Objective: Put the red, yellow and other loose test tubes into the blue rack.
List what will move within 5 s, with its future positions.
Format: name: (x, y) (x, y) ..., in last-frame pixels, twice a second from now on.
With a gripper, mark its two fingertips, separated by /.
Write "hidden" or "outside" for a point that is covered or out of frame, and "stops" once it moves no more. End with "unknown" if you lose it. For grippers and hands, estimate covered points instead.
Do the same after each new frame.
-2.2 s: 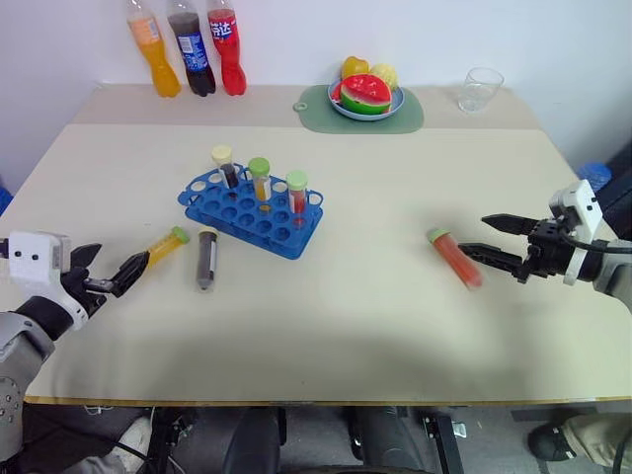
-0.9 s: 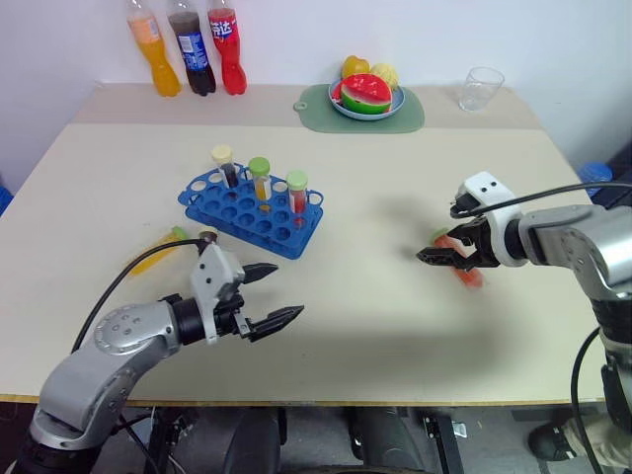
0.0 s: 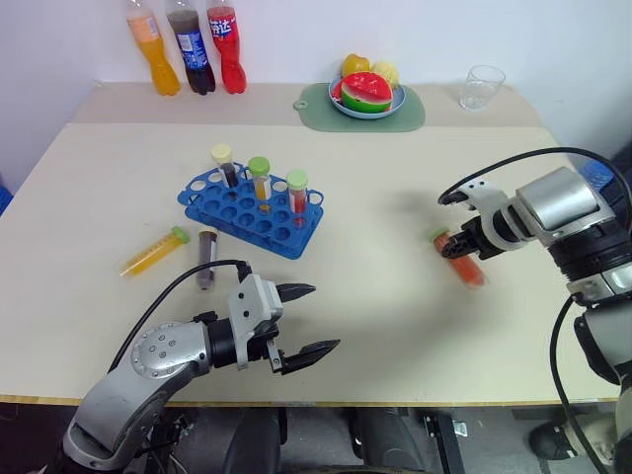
red test tube with green cap: (458, 258) (388, 236) (307, 214) (272, 207) (267, 213) (265, 219) (265, 223) (268, 223) (270, 222) (279, 221) (282, 221)
yellow test tube with green cap: (155, 252) (154, 253) (152, 253) (149, 255) (146, 257) (145, 257) (141, 258) (144, 256) (138, 255) (184, 168) (219, 154)
dark test tube with cream cap: (206, 259) (205, 259) (204, 260) (201, 261) (199, 262) (197, 262) (194, 263) (196, 261) (196, 261) (206, 256) (208, 256)
left gripper: (316, 288)/(341, 341) (272, 272)/(302, 310) (217, 252)/(257, 273) (196, 244)/(239, 259) (196, 244)/(239, 259) (185, 242)/(220, 254) (159, 235)/(174, 243) (153, 234)/(161, 240) (154, 240)/(163, 250) (171, 150)/(195, 148) (197, 135)/(226, 130)
right gripper: (441, 254)/(453, 240) (373, 234)/(389, 222) (293, 212)/(313, 202) (257, 205)/(279, 195) (251, 214)/(273, 201) (262, 221)/(283, 198) (293, 223)/(314, 184) (308, 250)/(325, 203) (313, 274)/(327, 226) (317, 266)/(334, 224) (315, 272)/(332, 230)

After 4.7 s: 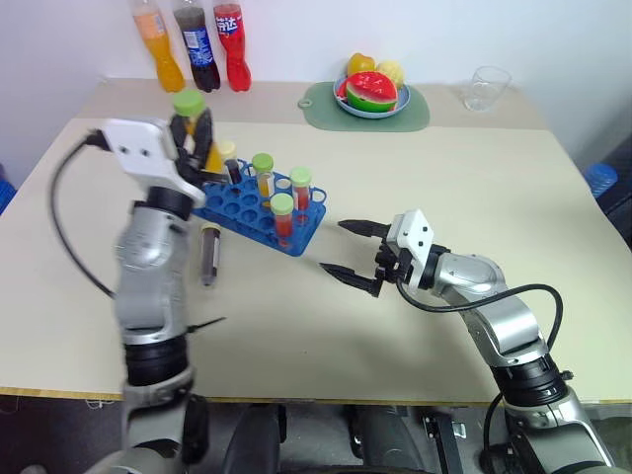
yellow test tube with green cap: (202, 133) (230, 168) (245, 186) (243, 195) (242, 204) (240, 207) (240, 207) (242, 207) stops
dark test tube with cream cap: (209, 255) (208, 256) (207, 257) hidden hidden hidden (206, 258) (207, 258) hidden (190, 154) (198, 168)
left gripper: (178, 114)/(207, 108) (210, 149)/(238, 146) (224, 164)/(255, 163) (215, 165)/(251, 164) (206, 167)/(248, 166) (166, 191)/(216, 198) (155, 228)/(204, 238) (177, 224)/(200, 224) (116, 127)/(143, 126) (175, 134)/(198, 130) (185, 148)/(208, 144)
right gripper: (319, 263)/(337, 223) (313, 279)/(328, 234) (308, 283)/(324, 238) (307, 283)/(322, 237) (305, 283)/(321, 237) (304, 286)/(318, 240) (302, 289)/(316, 243) (301, 289)/(315, 243) (299, 288)/(313, 242) (297, 284)/(312, 239) (298, 282)/(314, 238)

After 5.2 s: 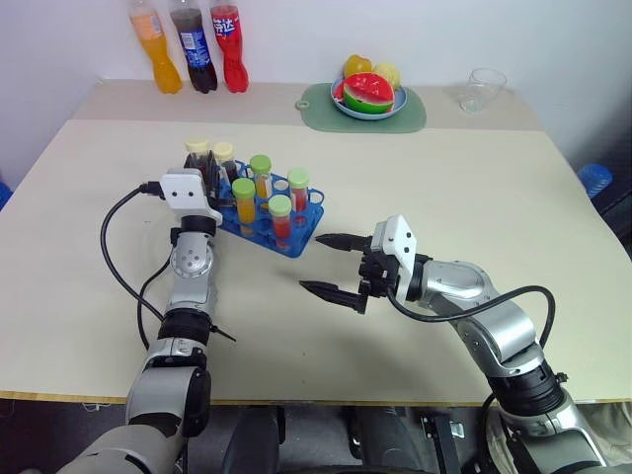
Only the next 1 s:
dark test tube with cream cap: (201, 174) (199, 184) (201, 196)
left gripper: (190, 154)/(211, 150) (186, 165)/(207, 161) (137, 150)/(187, 143)

